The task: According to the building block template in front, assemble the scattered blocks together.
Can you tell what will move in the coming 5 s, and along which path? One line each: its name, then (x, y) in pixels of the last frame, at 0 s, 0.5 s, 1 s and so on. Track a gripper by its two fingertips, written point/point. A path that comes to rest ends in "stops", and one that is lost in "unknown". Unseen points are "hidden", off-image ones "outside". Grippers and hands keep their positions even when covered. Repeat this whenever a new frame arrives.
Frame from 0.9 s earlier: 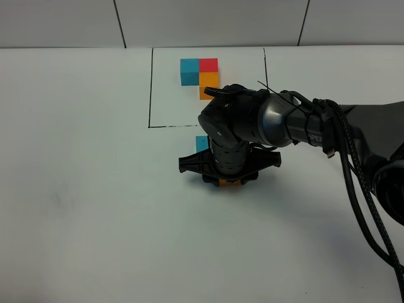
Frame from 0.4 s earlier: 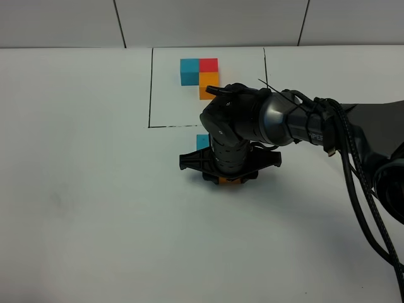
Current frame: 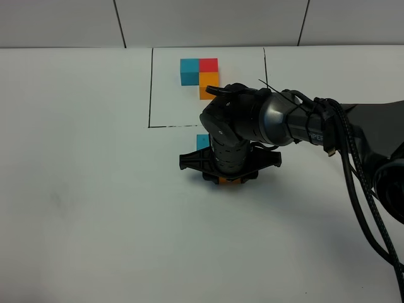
black robot gripper: (217, 181)/(244, 181) (217, 181)/(244, 180) (216, 183)/(249, 181) (221, 149)/(277, 145) outside outside outside outside outside outside outside

